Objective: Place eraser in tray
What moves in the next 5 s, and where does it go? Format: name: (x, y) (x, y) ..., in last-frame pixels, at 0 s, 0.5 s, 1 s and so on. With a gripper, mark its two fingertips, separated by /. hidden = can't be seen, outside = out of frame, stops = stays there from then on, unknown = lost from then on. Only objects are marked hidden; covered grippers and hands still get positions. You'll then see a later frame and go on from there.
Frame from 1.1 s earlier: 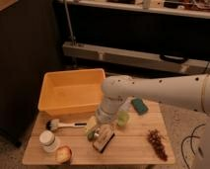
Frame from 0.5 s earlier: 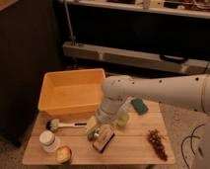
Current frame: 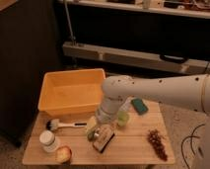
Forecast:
robot's right gripper: (86, 133)/(110, 128) (86, 133)/(110, 128) (86, 133)/(109, 128) (86, 133)/(109, 128) (86, 133)/(110, 128) (87, 133)/(110, 128) (89, 129)/(112, 125) (88, 126)/(111, 122) (86, 128)/(110, 125) (88, 129)/(112, 128) (89, 129)/(113, 128)

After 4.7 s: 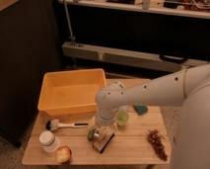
wooden block eraser: (104, 138) (104, 138) (103, 139) (103, 140) (103, 139) (101, 132) (93, 116) (80, 96) (77, 91) (76, 90) (80, 92)
robot's right gripper: (90, 128)/(113, 128) (90, 129)/(113, 128) (93, 131)/(115, 131) (96, 136)/(115, 136) (100, 135)/(106, 135) (99, 128)/(104, 128) (93, 113)/(99, 113) (79, 93)/(85, 92) (76, 83)/(81, 83) (76, 87)/(81, 87) (71, 89)/(87, 90)

